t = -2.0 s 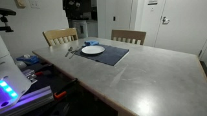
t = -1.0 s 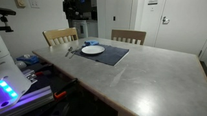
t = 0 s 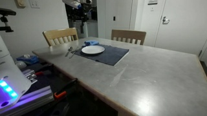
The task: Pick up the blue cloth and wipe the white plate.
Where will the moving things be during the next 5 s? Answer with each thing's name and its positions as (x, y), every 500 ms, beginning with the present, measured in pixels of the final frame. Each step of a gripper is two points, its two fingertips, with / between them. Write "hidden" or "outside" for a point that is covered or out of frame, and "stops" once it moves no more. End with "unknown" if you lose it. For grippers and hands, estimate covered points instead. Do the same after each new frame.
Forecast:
blue cloth: (92, 43) (92, 43) (92, 43) (92, 43) (92, 43) (91, 43) (91, 38) (90, 34) (91, 35) (89, 43) (89, 46)
gripper: (83, 26)/(75, 22) (84, 27)/(76, 24) (88, 37)/(80, 35) (90, 41)/(83, 40) (92, 44)/(86, 43) (91, 44)/(87, 43) (90, 41)/(90, 41) (90, 32)/(89, 32) (93, 34)/(92, 34) (91, 41)/(90, 41) (90, 46)/(90, 47)

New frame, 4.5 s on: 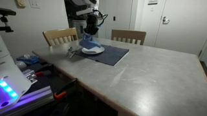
blue cloth: (89, 43) (89, 45) (89, 48) (91, 49) (91, 48) (91, 48) (91, 48) (91, 48) (89, 47) (86, 47) (83, 47)
gripper: (91, 41)/(90, 41) (90, 46)/(89, 46) (91, 48)/(90, 48) (93, 49)/(92, 49) (94, 47)/(93, 48) (89, 46)/(88, 46) (87, 46)/(86, 46) (91, 47)/(90, 47) (91, 50)/(90, 50) (87, 48)/(87, 48) (85, 47)/(84, 47)

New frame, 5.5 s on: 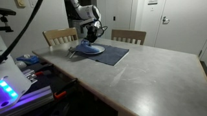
blue cloth: (86, 48) (92, 49) (91, 47) (85, 47) (90, 48) (92, 48) (86, 46) (86, 47) (93, 48) (95, 40) (92, 38)
gripper: (88, 48)/(88, 48) (93, 50)/(92, 51) (92, 47)/(91, 47) (85, 48)/(85, 48) (91, 49)/(91, 49) (93, 48)/(93, 48) (87, 47)/(86, 47) (87, 47)/(87, 47) (94, 48)/(93, 48) (96, 39)/(96, 39) (90, 35)/(90, 35)

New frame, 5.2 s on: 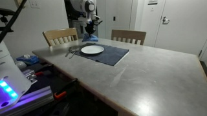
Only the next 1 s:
blue cloth: (90, 38) (92, 42) (92, 43)
gripper: (90, 37)/(89, 37) (90, 43)/(90, 42) (91, 43)/(89, 42)

